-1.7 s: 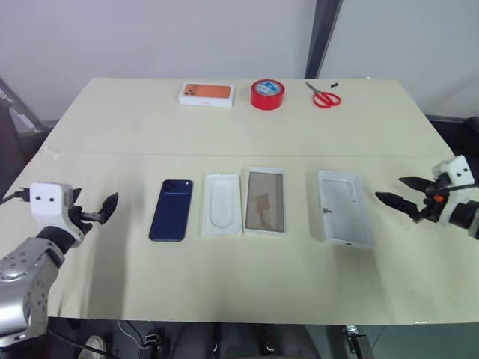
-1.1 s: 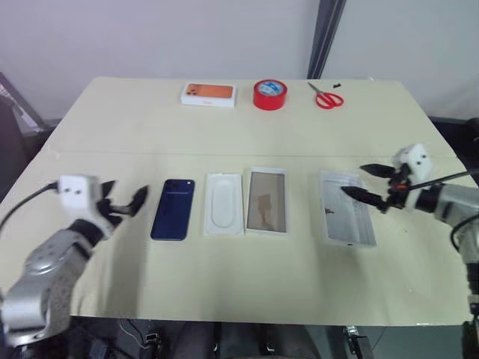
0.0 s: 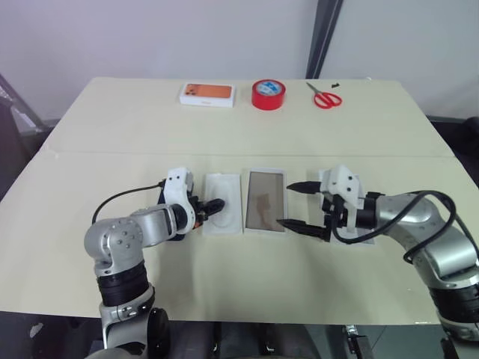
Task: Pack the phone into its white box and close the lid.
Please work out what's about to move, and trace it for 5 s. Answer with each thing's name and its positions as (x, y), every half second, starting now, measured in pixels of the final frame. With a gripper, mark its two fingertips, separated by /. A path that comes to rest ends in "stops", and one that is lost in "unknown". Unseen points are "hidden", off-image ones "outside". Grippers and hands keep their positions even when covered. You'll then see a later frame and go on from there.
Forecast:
white insert tray: (223, 203) (237, 200) (250, 196) (260, 195) (260, 195) (263, 197) (268, 198) stops
left gripper: (225, 202)/(218, 204) (235, 195)/(230, 198) (246, 189)/(242, 192) (253, 183)/(244, 188) (225, 188)/(207, 184) (209, 195)/(186, 184) (214, 202)/(191, 188) (216, 204)/(195, 190) (217, 204)/(196, 190) (212, 212)/(191, 194) (210, 229)/(193, 204)
right gripper: (276, 221)/(286, 187) (276, 221)/(286, 187) (275, 221)/(286, 187) (274, 217)/(284, 187) (266, 203)/(271, 187) (266, 195)/(267, 189) (269, 198)/(270, 191) (265, 200)/(266, 194) (264, 203)/(266, 197) (266, 217)/(268, 201) (264, 235)/(266, 217)

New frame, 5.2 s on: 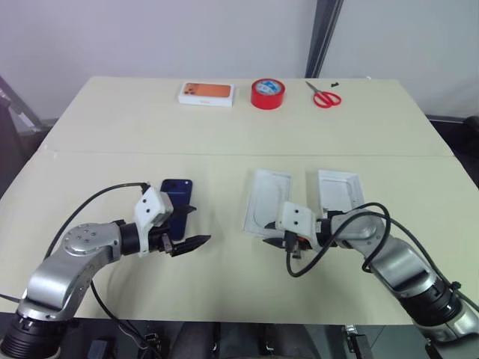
dark blue phone: (171, 209) (171, 209) (171, 209) (171, 209) (171, 209) (171, 209) (171, 209) (185, 210) (187, 210) (188, 209) (191, 199)
white insert tray: (267, 203) (260, 206) stops
white box base with brown interior: (267, 203) (260, 206) stops
left gripper: (211, 236)/(197, 209) (205, 242)/(190, 215) (205, 241)/(189, 215) (206, 240)/(190, 215) (208, 240)/(192, 215) (197, 217)/(178, 198) (160, 197)/(155, 203) (192, 202)/(182, 211) (193, 205)/(186, 212) (194, 207)/(189, 213) (193, 200)/(189, 205)
right gripper: (263, 240)/(264, 227) (260, 239)/(260, 235) (254, 248)/(257, 227) (255, 241)/(257, 230) (256, 231)/(257, 229) (245, 214)/(245, 212) (212, 203)/(213, 200) (202, 215)/(203, 212) (203, 214)/(204, 211) (205, 210)/(206, 207) (220, 198)/(220, 195)

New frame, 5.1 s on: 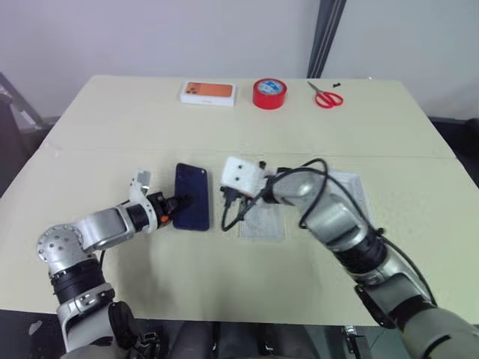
dark blue phone: (192, 197) (249, 191) (253, 202) (257, 203) (258, 206) (259, 206) (263, 206) (298, 221) stops
white box base with brown interior: (257, 206) (257, 206) (257, 206) (257, 206) (257, 206) (259, 207) (264, 208) (299, 222) stops
white box lid with blue phone picture: (345, 209) (345, 209) (345, 209) (345, 209) (345, 209) (345, 209) (345, 209) (354, 211) stops
left gripper: (192, 198)/(189, 203) (251, 191)/(247, 197) (271, 191)/(258, 202) (267, 197)/(254, 202) (250, 195)/(236, 197) (213, 194)/(209, 197) (243, 205)/(242, 207) (275, 217)/(274, 219) (278, 221)/(276, 224) (271, 225)/(269, 227) (263, 225)/(262, 228)
right gripper: (223, 196)/(224, 193) (274, 194)/(275, 192) (280, 188)/(281, 185) (279, 187)/(280, 185) (281, 189)/(282, 187) (287, 199)/(288, 196) (286, 213)/(287, 210) (321, 225)/(322, 222) (324, 224)/(325, 221) (329, 224)/(336, 205) (325, 218)/(340, 212)

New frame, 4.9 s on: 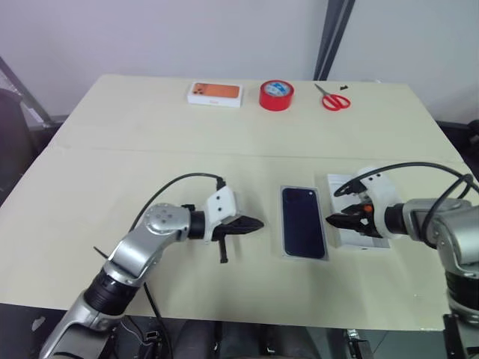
white box lid with blue phone picture: (356, 211) (356, 211) (354, 210) (348, 180) (301, 187) (266, 202) (278, 211) (279, 212) (291, 213) (299, 216) (302, 217)
left gripper: (264, 224)/(263, 226) (259, 232)/(257, 234) (259, 230)/(257, 232) (249, 217)/(248, 219) (244, 202)/(242, 204) (257, 198)/(255, 200) (272, 188)/(271, 190) (245, 201)/(244, 203) (264, 214)/(262, 216) (273, 221)/(272, 223) (276, 224)/(275, 226)
right gripper: (326, 219)/(341, 212) (322, 215)/(338, 213) (326, 218)/(333, 218) (331, 189)/(335, 190) (295, 185)/(298, 187) (258, 189)/(264, 195) (314, 190)/(322, 192) (315, 207)/(317, 205) (318, 214)/(319, 211) (322, 218)/(323, 215) (325, 220)/(326, 217)

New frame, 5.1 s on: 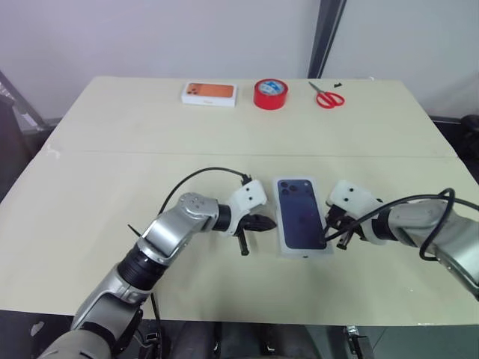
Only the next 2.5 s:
left gripper: (277, 224)/(275, 227) (274, 224)/(272, 227) (278, 225)/(276, 227) (275, 229)/(274, 231) (270, 219)/(269, 221) (291, 200)/(289, 203)
right gripper: (326, 221)/(327, 218) (323, 225)/(325, 222) (327, 227)/(329, 224) (333, 227)/(335, 224) (329, 226)/(330, 224) (322, 248)/(323, 246)

